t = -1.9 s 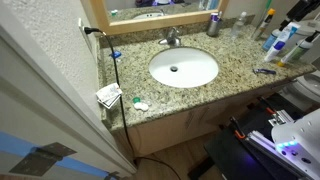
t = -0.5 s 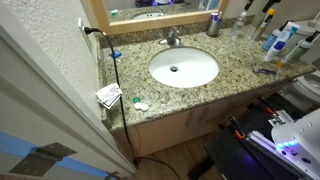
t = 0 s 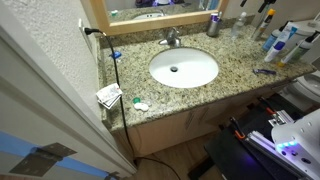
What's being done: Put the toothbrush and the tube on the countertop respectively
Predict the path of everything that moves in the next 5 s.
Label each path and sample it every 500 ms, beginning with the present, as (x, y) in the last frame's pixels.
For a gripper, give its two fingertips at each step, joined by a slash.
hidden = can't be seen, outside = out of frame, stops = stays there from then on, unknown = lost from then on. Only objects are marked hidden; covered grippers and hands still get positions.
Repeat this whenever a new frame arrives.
purple toothbrush: (217, 22) (217, 22) (217, 22) (217, 22) (217, 22) (217, 22) (217, 22) (220, 20) (224, 9) (238, 2) (250, 19)
gripper: (259, 12)/(243, 7) (260, 5)/outside (243, 7)/outside (237, 15)/(226, 6) (227, 26)/(219, 18) (223, 25)/(216, 16) (219, 24)/(217, 20) (219, 21)/(218, 20) (224, 6)/(223, 5) outside (251, 26)/(249, 26)

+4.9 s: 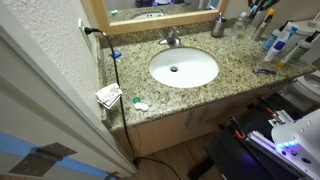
purple toothbrush: (250, 17) (248, 29) (243, 41) (238, 53) stops
gripper: (251, 20)/(250, 20) (248, 33)/(247, 33) (240, 46)/(239, 46) (241, 52)/(236, 51) (253, 38)/(241, 33) (260, 24)/(247, 16) (242, 10)/outside (240, 8)/outside (234, 10)/outside (231, 14)/(222, 5) (228, 20)/(218, 12)

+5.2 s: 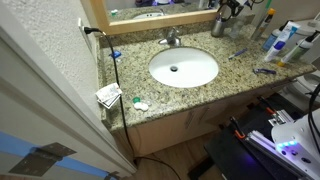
white and purple toothpaste tube: (218, 23) (219, 23) (220, 21) (222, 18) (231, 4) (244, 7) (245, 13) (240, 26) (237, 32) (233, 40) (232, 44)
gripper: (228, 20)/(218, 12) (224, 19)/(220, 16) (222, 17)/(222, 17) (225, 10)/(225, 10) outside outside outside (243, 19)/(243, 19) (241, 24)/(241, 24) (233, 35)/(233, 34) (232, 37)/(232, 37)

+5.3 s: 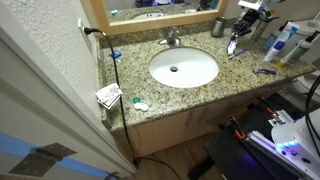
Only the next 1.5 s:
gripper: (232, 41)/(232, 41) (234, 43)/(231, 41) (245, 32)/(236, 27) (273, 10)/(257, 5)

